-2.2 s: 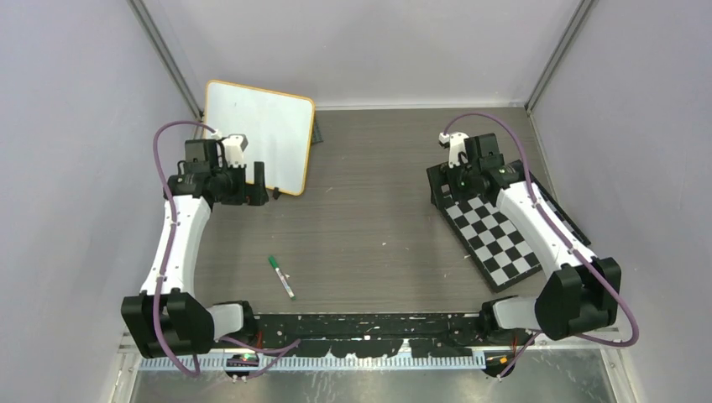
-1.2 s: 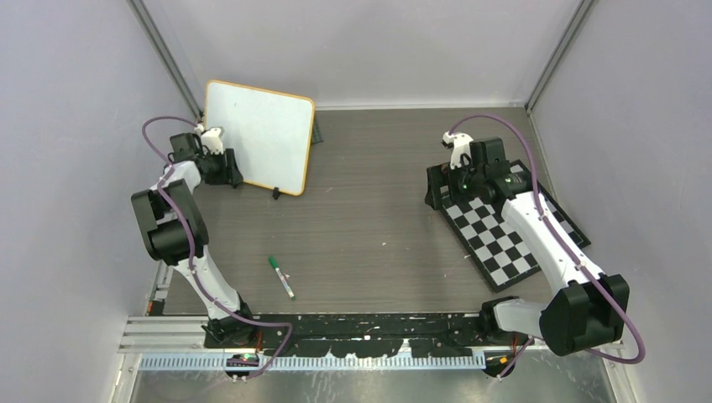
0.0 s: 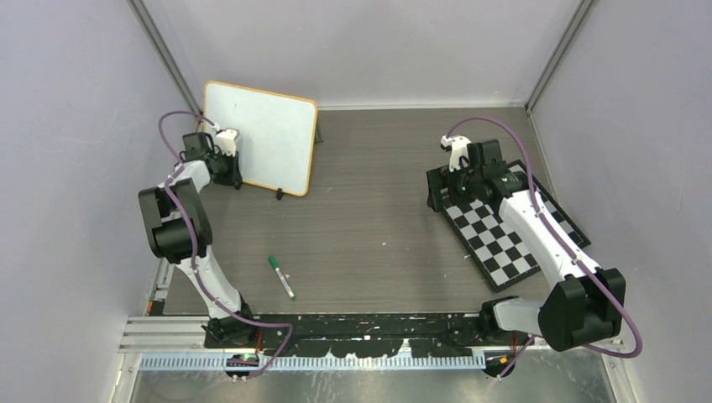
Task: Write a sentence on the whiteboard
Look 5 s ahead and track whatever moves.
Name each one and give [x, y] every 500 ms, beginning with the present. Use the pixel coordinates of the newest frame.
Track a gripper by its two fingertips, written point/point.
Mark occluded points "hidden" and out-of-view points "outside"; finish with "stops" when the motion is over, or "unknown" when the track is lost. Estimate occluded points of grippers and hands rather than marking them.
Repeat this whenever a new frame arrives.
yellow-framed whiteboard: [261, 139] [301, 152] [335, 162] [354, 165] [366, 169] [368, 170] [368, 170] [367, 171] [366, 175] [369, 180] [370, 182]
robot's left gripper: [239, 178]/[242, 179] [263, 186]/[265, 187] [300, 195]/[302, 197] [320, 203]/[329, 208] [358, 222]/[373, 233] [343, 185]/[364, 204] [256, 174]/[286, 180] [231, 185]/[264, 184] [229, 195]/[257, 203] [255, 224]/[259, 248] [279, 259]/[269, 280]
robot's right gripper: [429, 203]/[458, 193] [432, 205]/[461, 194] [442, 201]/[473, 193] [450, 200]/[483, 195] [450, 202]/[482, 199] [434, 218]/[461, 211] [408, 223]/[429, 216] [408, 217]/[417, 214] [414, 214]/[417, 213] [421, 218]/[424, 216] [421, 219]/[424, 217]

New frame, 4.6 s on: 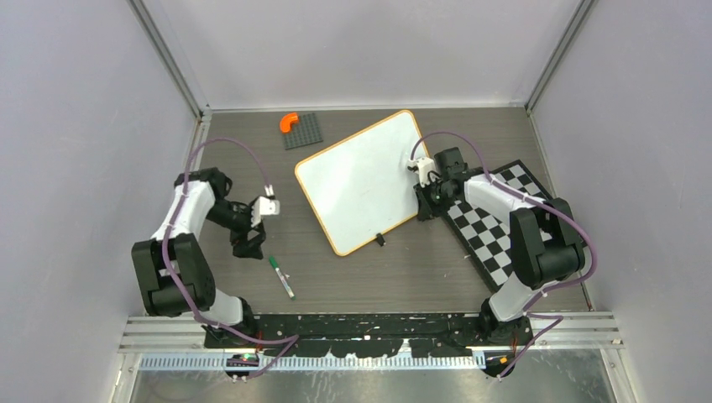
yellow-framed whiteboard: [369, 181] [370, 182] [370, 183] [363, 189] [352, 198] [333, 208] [327, 212] stops
white marker pen: [283, 278] [283, 278] [283, 277] [269, 242] [252, 206] [231, 169] [241, 159] [269, 153] [336, 163] [362, 186] [364, 188]
green marker cap: [273, 262] hidden hidden hidden [237, 220] [224, 187] [233, 177] [240, 171] hidden hidden hidden
robot's left gripper: [264, 233]/[263, 257] [280, 265]/[270, 284] [280, 275]/[277, 279] [270, 251]/[269, 254] [248, 207]/[249, 209] [228, 170]/[231, 171] [229, 161]/[232, 162] [260, 153]/[263, 154] [331, 172]/[332, 175] [354, 187]/[355, 191] [359, 191]/[359, 194]
robot's right gripper: [421, 218]/[424, 216] [420, 219]/[423, 217] [420, 220]/[423, 218] [421, 223]/[424, 221] [407, 232]/[409, 229] [390, 238]/[393, 235] [383, 244]/[386, 241] [385, 241]/[400, 224] [387, 189]/[401, 180] [375, 189]/[382, 187] [371, 191]/[373, 190]

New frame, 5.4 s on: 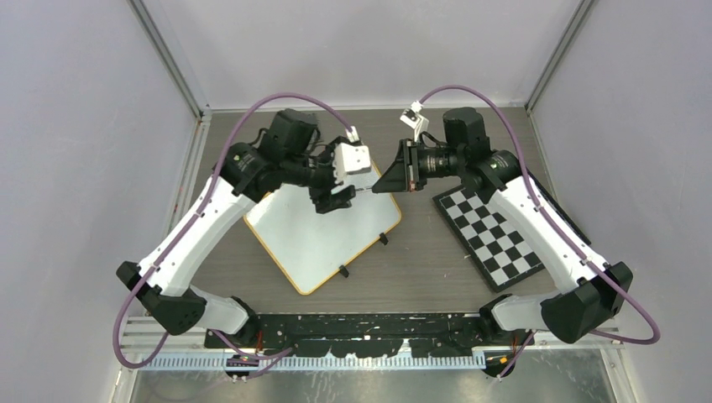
white marker pen: [366, 189] [365, 195] [369, 197] [372, 199] [374, 202] [377, 203] [377, 203] [382, 197] [400, 184] [418, 188] [417, 198]
green marker cap: hidden [345, 200] [347, 203] [349, 204] [352, 206] [354, 207] [355, 207] [349, 205] [326, 191] [265, 155] hidden
robot's left gripper: [347, 175]/[352, 205] [344, 194]/[345, 208] [346, 206]/[346, 209] [348, 208]/[348, 211] [352, 212]/[352, 215] [355, 213]/[355, 216] [355, 205]/[355, 219] [354, 209]/[354, 211] [326, 198]/[327, 200] [270, 156]/[271, 157] [228, 215]/[230, 215]
robot's right gripper: [374, 189]/[376, 189] [376, 194]/[377, 193] [375, 201]/[378, 199] [374, 212]/[377, 209] [371, 214]/[374, 212] [371, 214]/[373, 213] [371, 213]/[373, 212] [373, 211]/[375, 210] [407, 186]/[409, 185] [418, 196]/[420, 195] [416, 209]/[418, 208]

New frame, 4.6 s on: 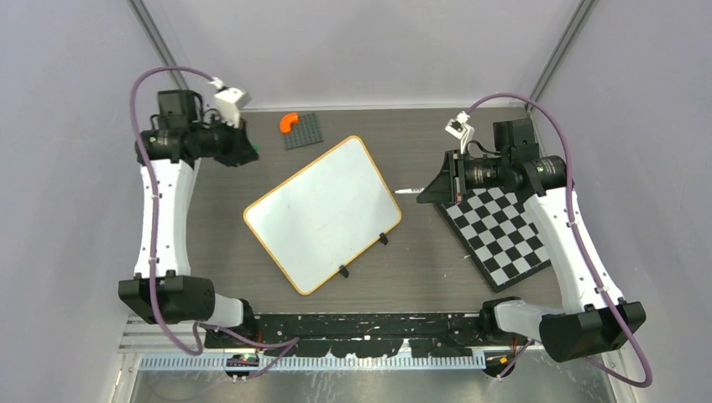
yellow-framed whiteboard: [324, 215] [324, 215] [324, 215] [324, 215] [324, 215] [324, 215] [328, 216] [337, 218] [347, 220] stops
white marker pen: [418, 190] [416, 199] [415, 207] [410, 209] [406, 209] [405, 208] [406, 209] [407, 210] [408, 211] [405, 215] [390, 220]
green marker cap: [254, 149] hidden hidden hidden [237, 232] stops
robot's left gripper: [254, 154]/[256, 155] [229, 220]/[231, 220] [233, 229]/[235, 229] [234, 232]/[240, 232] [231, 233]/[247, 235] [217, 173]/[238, 177] [293, 165]/[307, 171] [319, 186]/[320, 186] [341, 191]/[342, 191] [344, 191]/[349, 193] [297, 179]/[309, 182]
robot's right gripper: [419, 198]/[420, 198] [416, 209]/[418, 208] [417, 215]/[418, 214] [412, 218]/[414, 217] [407, 216]/[409, 215] [407, 215]/[409, 214] [408, 217]/[410, 216] [411, 219]/[412, 217] [411, 219]/[413, 218] [410, 221]/[412, 219] [396, 227]/[398, 224]

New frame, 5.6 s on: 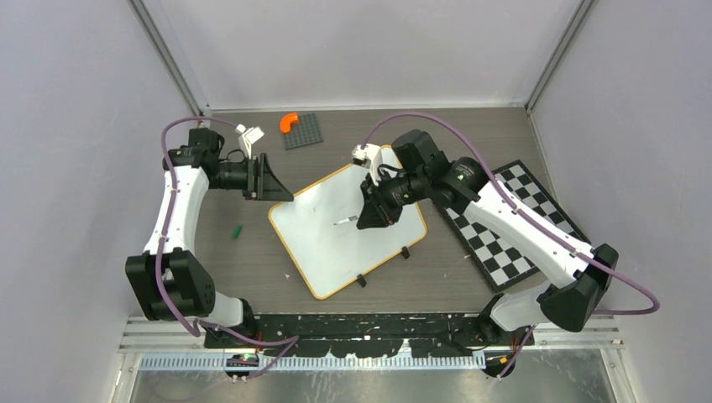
white marker pen: [356, 218] [349, 219] [348, 215] [328, 206] [319, 209] [311, 212] [309, 212] [308, 212] [314, 222] [313, 222] [309, 215]
robot's right gripper: [359, 225]/[361, 221] [351, 226]/[353, 223] [350, 222]/[352, 219] [328, 213]/[330, 210] [314, 223]/[316, 220] [309, 221]/[311, 217] [306, 219]/[309, 216] [307, 219]/[309, 216] [312, 231]/[314, 227] [314, 234]/[316, 230] [307, 220]/[309, 216]

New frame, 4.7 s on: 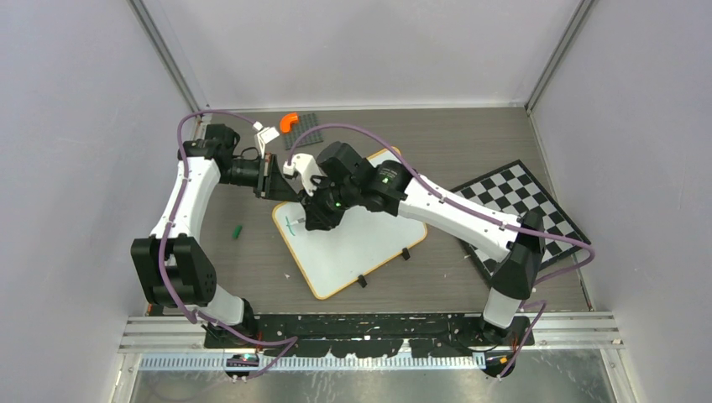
white marker pen: [310, 219] [309, 215] [310, 214] [312, 216] [313, 218] [314, 219] [319, 215] [323, 221] [317, 226] [319, 221] [325, 215]
robot's right gripper: [309, 226]/[311, 222] [307, 220]/[309, 216] [308, 219]/[310, 215] [316, 216]/[319, 212] [317, 220]/[319, 216] [310, 224]/[312, 221] [319, 220]/[321, 217] [321, 226]/[323, 223] [314, 231]/[316, 228] [319, 227]/[321, 224] [323, 222]/[325, 219]

